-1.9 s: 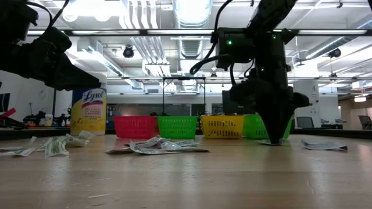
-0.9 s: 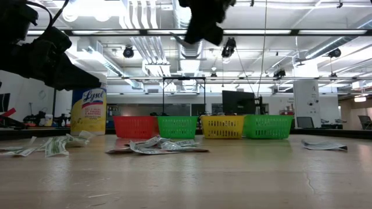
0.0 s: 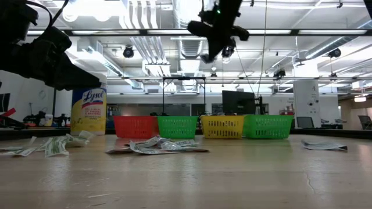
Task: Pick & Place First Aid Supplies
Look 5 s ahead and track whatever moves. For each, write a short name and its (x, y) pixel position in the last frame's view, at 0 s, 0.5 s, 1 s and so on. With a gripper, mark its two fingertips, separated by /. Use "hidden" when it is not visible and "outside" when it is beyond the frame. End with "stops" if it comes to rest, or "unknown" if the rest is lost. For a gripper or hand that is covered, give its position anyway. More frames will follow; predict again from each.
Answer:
small white sachet: (207, 59) (220, 81) (220, 100) (219, 116) stops
robot's right gripper: (209, 58)/(209, 58) (222, 80)/(222, 80) (223, 97)/(223, 97) (225, 118)/(225, 118) (222, 119)/(223, 119) (219, 115)/(226, 116) (230, 95)/(236, 95) (264, 83)/(265, 84) (314, 98)/(309, 97) (323, 115)/(315, 116) (331, 129)/(322, 129)

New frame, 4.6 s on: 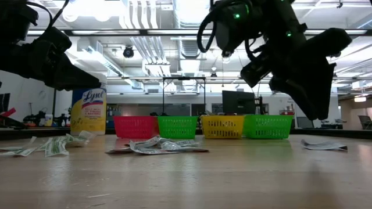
grey-white sachet: (324, 146) (324, 146) (324, 146) (324, 145) (325, 141) (287, 104) (245, 70) (226, 81) (216, 94) (217, 105) (221, 116)
robot's right gripper: (324, 117)/(315, 118) (329, 131)/(321, 131) (327, 151)/(323, 149) (326, 152)/(324, 150) (324, 146)/(323, 146) (310, 118)/(310, 118) (238, 65)/(238, 65) (214, 69)/(214, 69) (215, 93)/(215, 93) (218, 105)/(218, 105) (221, 113)/(222, 113)

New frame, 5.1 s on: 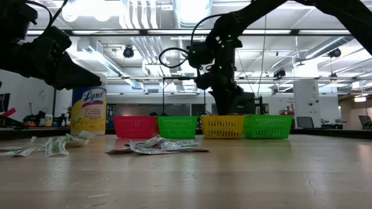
robot's right gripper: (221, 116)/(223, 117) (220, 117)/(224, 118) (217, 103)/(221, 104) (211, 94)/(215, 96) (214, 104)/(215, 105) (216, 105)/(216, 105) (220, 110)/(220, 110) (218, 120)/(218, 120) (219, 98)/(219, 98) (210, 84)/(210, 84) (189, 78)/(189, 79)

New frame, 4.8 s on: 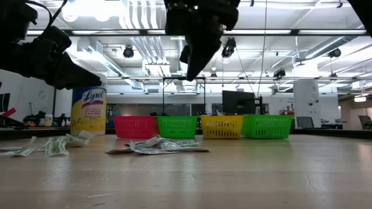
red and white sachet: (177, 145) (177, 145) (177, 145) (177, 145) (178, 145) (182, 144) (192, 142) (190, 123) (181, 102) (171, 81) (171, 91)
white printed sachet: (184, 143) (184, 143) (184, 143) (184, 143) (184, 144) (187, 145) (198, 145) (209, 146) stops
robot's right gripper: (191, 79)/(191, 79) (192, 83)/(192, 85) (190, 99)/(188, 103) (191, 112)/(189, 116) (189, 137)/(188, 137) (196, 145)/(195, 143) (205, 146)/(205, 145) (207, 128)/(207, 128) (178, 81)/(178, 81) (174, 76)/(174, 76) (184, 93)/(184, 93)

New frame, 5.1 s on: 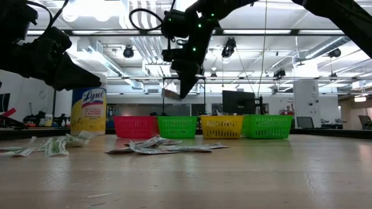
red and white sachet: (172, 95) (177, 113) (178, 113) (178, 118) hidden hidden hidden hidden hidden hidden hidden
robot's left gripper: (98, 86)/(97, 84) (98, 86)/(97, 84) (98, 86)/(97, 84) (98, 86)/(97, 84) (99, 83)/(98, 79) (106, 50)/(101, 44) (124, 55)/(119, 51) (159, 81)/(156, 80) (148, 111)/(148, 112) (148, 113)/(149, 113) (139, 121)/(143, 121)
robot's right gripper: (183, 97)/(183, 97) (185, 114)/(185, 114) (186, 115)/(186, 115) (186, 116)/(187, 115) (184, 108)/(186, 108) (181, 92)/(182, 92) (192, 70)/(193, 71) (231, 47)/(232, 49) (251, 36)/(250, 38) (252, 39)/(251, 41) (252, 39)/(252, 41)

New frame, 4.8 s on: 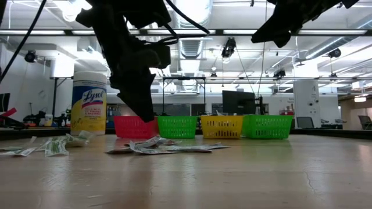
robot's left gripper: (147, 114)/(150, 113) (139, 123)/(144, 122) (138, 126)/(144, 126) (136, 145)/(141, 147) (137, 143)/(138, 143) (142, 138)/(142, 138) (139, 132)/(139, 132) (151, 117)/(152, 116) (149, 119)/(155, 117) (142, 136)/(147, 136) (135, 156)/(139, 157)
robot's right gripper: (252, 39)/(251, 41) (255, 34)/(254, 36) (265, 23)/(264, 26) (264, 26)/(263, 28) (265, 27)/(264, 29) (265, 27)/(264, 29) stops

